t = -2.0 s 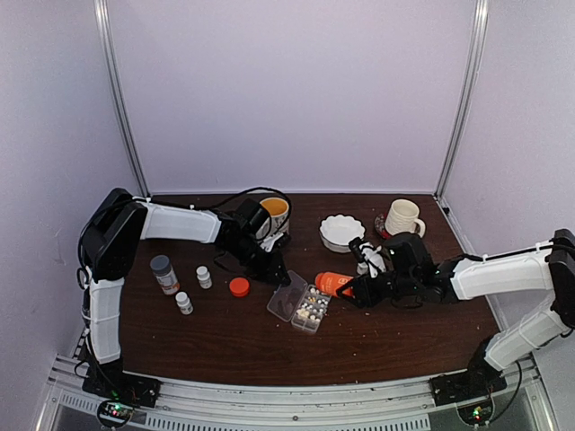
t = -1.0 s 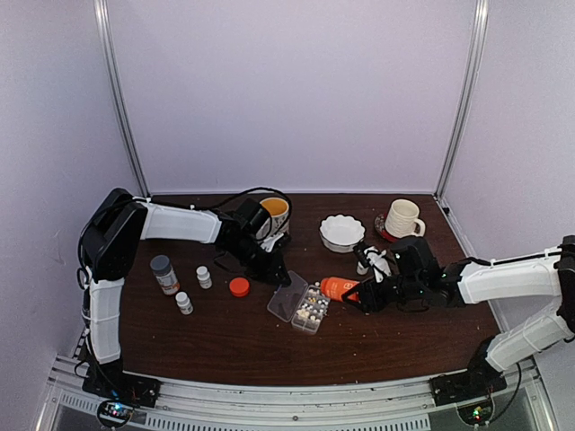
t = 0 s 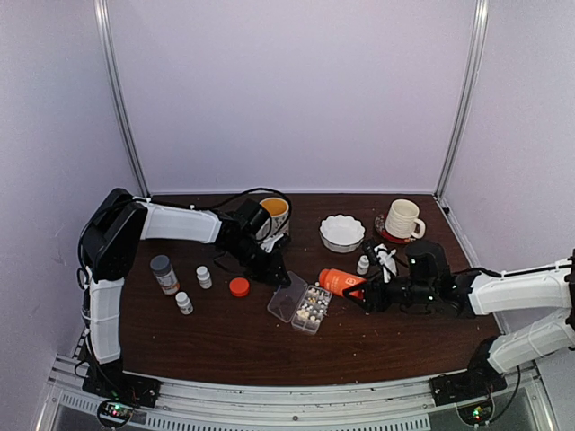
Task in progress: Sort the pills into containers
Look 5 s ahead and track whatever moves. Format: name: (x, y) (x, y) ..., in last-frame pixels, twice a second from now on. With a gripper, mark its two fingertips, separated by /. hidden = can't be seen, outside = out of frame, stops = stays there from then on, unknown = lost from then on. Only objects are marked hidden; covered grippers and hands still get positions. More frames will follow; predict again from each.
orange pill bottle: (342, 284) (353, 263) (394, 201) (420, 166) (423, 173) (424, 179) (415, 183) (372, 212) (338, 206) (320, 201) (311, 204)
orange bottle cap: (239, 286) (239, 286) (239, 286) (239, 286) (239, 286) (239, 287) (239, 287) (260, 229) (272, 195) (275, 183) (274, 188)
robot's left gripper: (286, 285)/(290, 285) (280, 281)/(292, 280) (263, 261)/(278, 262) (237, 261)/(257, 267) (231, 273)/(252, 280) (231, 281)/(250, 288) (233, 285)/(249, 291) (259, 223)/(272, 224) (278, 197)/(277, 189) (283, 188)/(278, 178) (281, 196)/(278, 186)
robot's right gripper: (345, 293)/(356, 285) (355, 277)/(363, 266) (384, 234)/(392, 220) (442, 177)/(443, 156) (437, 197)/(434, 171) (427, 207)/(424, 181) (426, 207)/(422, 182) (375, 238)/(378, 215) (341, 229)/(348, 201) (324, 228)/(332, 199) (314, 229)/(325, 201)

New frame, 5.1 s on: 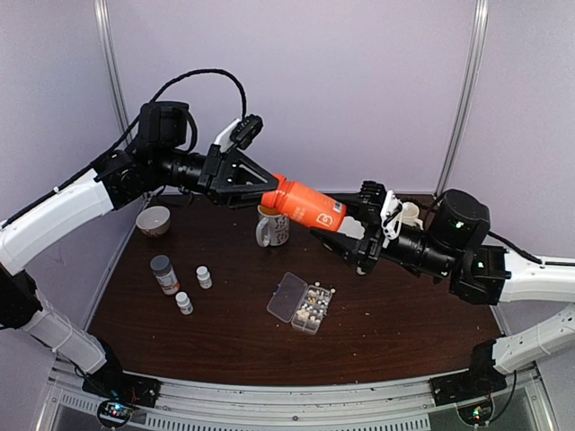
orange pill bottle: (309, 206) (303, 217) (303, 204) (299, 199) (293, 193) (285, 201) (299, 207) (334, 205) (346, 200) (323, 209) (316, 205)
orange bottle cap: (273, 190) (272, 206) (277, 187) (274, 182) (264, 175) (251, 187) (264, 197) (300, 195) (315, 189) (290, 200) (283, 195)
robot's left gripper: (279, 198)/(277, 187) (276, 213)/(281, 201) (281, 196)/(284, 182) (279, 191)/(281, 179) (271, 165)/(266, 177) (264, 174)/(252, 210) (284, 180)/(268, 238) (263, 154)/(262, 210) (275, 170)/(275, 166) (276, 192)/(276, 175) (276, 199)/(278, 184)
robot's right gripper: (311, 231)/(324, 202) (308, 240)/(320, 210) (304, 228)/(323, 201) (301, 223)/(320, 196) (298, 204)/(303, 193) (300, 208)/(291, 213) (309, 213)/(302, 218) (363, 225)/(366, 203) (352, 223)/(365, 190) (330, 232)/(342, 198) (322, 227)/(335, 192)

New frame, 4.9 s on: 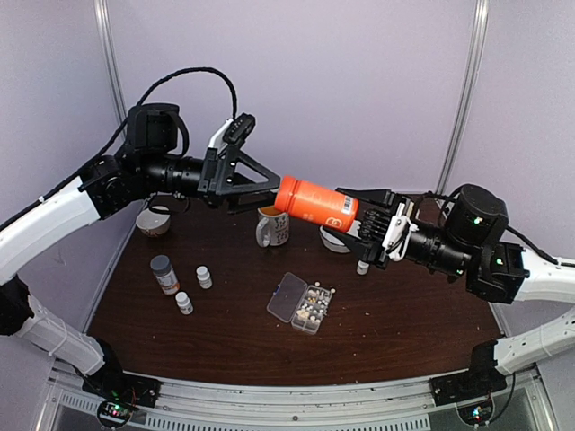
orange pill bottle: (318, 204) (311, 207) (305, 205) (296, 196) (287, 204) (285, 207) (284, 210) (281, 212) (279, 211) (256, 212) (232, 229)
orange bottle cap: (285, 194) (278, 197) (271, 195) (261, 184) (253, 193) (251, 197) (250, 200) (248, 203) (246, 205) (233, 207) (223, 218)
robot's left gripper: (276, 200)/(278, 183) (278, 202)/(280, 189) (277, 200)/(278, 192) (271, 174)/(265, 191) (265, 186)/(254, 220) (267, 189)/(258, 228) (272, 178)/(262, 232) (271, 187)/(262, 230) (268, 190)/(262, 226) (240, 195)/(251, 215) (213, 225)/(229, 234)
robot's right gripper: (324, 226)/(337, 192) (317, 230)/(328, 196) (312, 227)/(324, 193) (305, 215)/(312, 193) (297, 220)/(298, 218) (300, 222)/(299, 225) (301, 216)/(298, 220) (294, 219)/(292, 223) (303, 212)/(301, 218) (328, 220)/(357, 222) (336, 244)/(370, 239)

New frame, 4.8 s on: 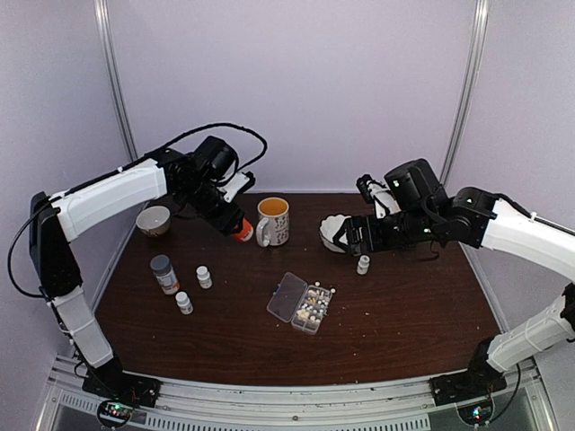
orange pill bottle: (236, 225) (224, 236) (223, 242) (224, 243) (224, 243) hidden (224, 243) stops
orange bottle cap: (226, 215) (218, 224) (220, 228) (221, 231) hidden hidden (221, 231) stops
robot's left gripper: (224, 219)/(239, 229) (215, 230)/(230, 239) (207, 238)/(233, 253) (194, 220)/(222, 233) (245, 266)/(270, 277) (258, 291)/(279, 296) (266, 305)/(280, 308) (269, 306)/(276, 308) (266, 307)/(273, 309) (262, 304)/(270, 306) (259, 305)/(267, 307)
robot's right gripper: (335, 240)/(369, 236) (335, 251)/(371, 247) (333, 254)/(368, 251) (340, 264)/(367, 266) (331, 260)/(352, 264) (331, 275)/(349, 278) (330, 276)/(345, 279) (330, 279)/(344, 282) (329, 284)/(341, 286) (332, 289)/(340, 290) (334, 290)/(338, 290)

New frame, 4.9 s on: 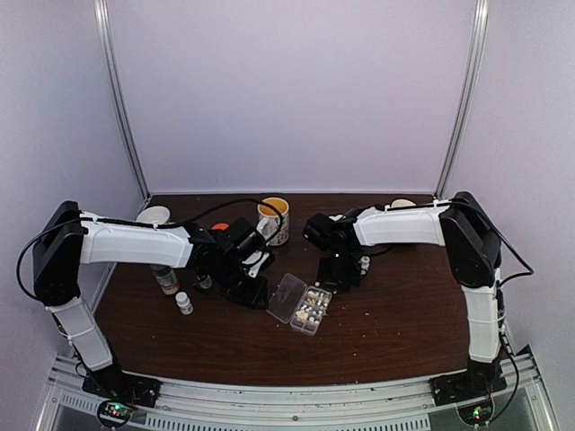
robot's left gripper: (260, 305)/(267, 307) (258, 306)/(266, 308) (259, 306)/(266, 308) (259, 306)/(266, 308) (259, 306)/(266, 309) (259, 306)/(266, 308) (259, 306)/(266, 309) (258, 306)/(266, 309) (233, 280)/(243, 283) (185, 254)/(195, 256) (183, 259)/(201, 265)
robot's right gripper: (334, 290)/(339, 290) (335, 289)/(339, 290) (332, 280)/(337, 281) (325, 286)/(331, 286) (315, 276)/(326, 277) (318, 277)/(328, 278) (318, 280)/(327, 280) (316, 280)/(325, 280) (318, 282)/(323, 282) (318, 281)/(322, 281) (319, 272)/(322, 273)

